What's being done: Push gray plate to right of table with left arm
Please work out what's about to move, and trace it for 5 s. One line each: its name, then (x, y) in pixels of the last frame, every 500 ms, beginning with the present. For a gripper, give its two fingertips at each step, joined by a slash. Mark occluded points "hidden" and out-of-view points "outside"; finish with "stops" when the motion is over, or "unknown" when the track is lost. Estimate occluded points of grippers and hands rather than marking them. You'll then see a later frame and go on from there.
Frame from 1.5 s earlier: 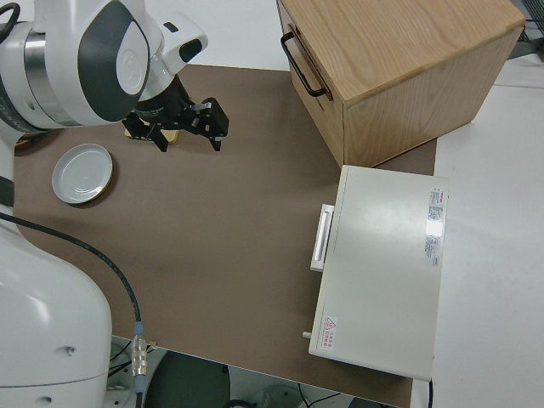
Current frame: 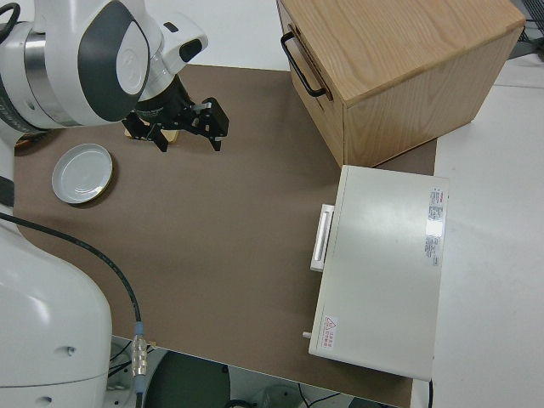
left gripper: outside outside outside outside outside (29, 173)/(3, 181) (38, 176)/(13, 184) (52, 180)/(28, 190) (65, 184)/(42, 195) (67, 187)/(53, 195) (69, 190)/(63, 195)

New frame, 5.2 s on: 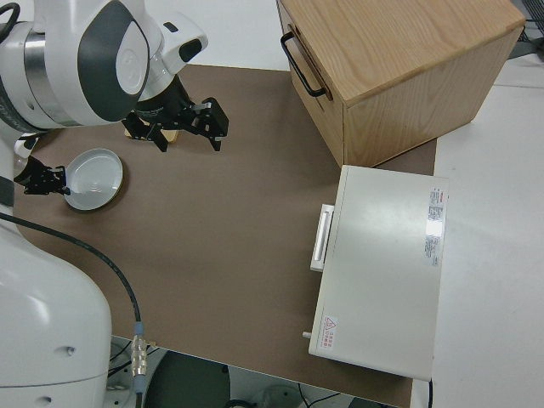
gray plate: (93, 179) (114, 185) (136, 191) (156, 196) (173, 198) (188, 199) (200, 202) (211, 204) (217, 205) stops
left gripper: (70, 191)/(67, 195) (91, 198)/(88, 202) (112, 205)/(108, 209) (132, 211)/(128, 215) (149, 214)/(145, 217) (165, 216)/(161, 220) (178, 217)/(172, 224) (191, 219)/(182, 227) (194, 208)/(175, 222) (172, 188)/(141, 205) (119, 169)/(84, 179)

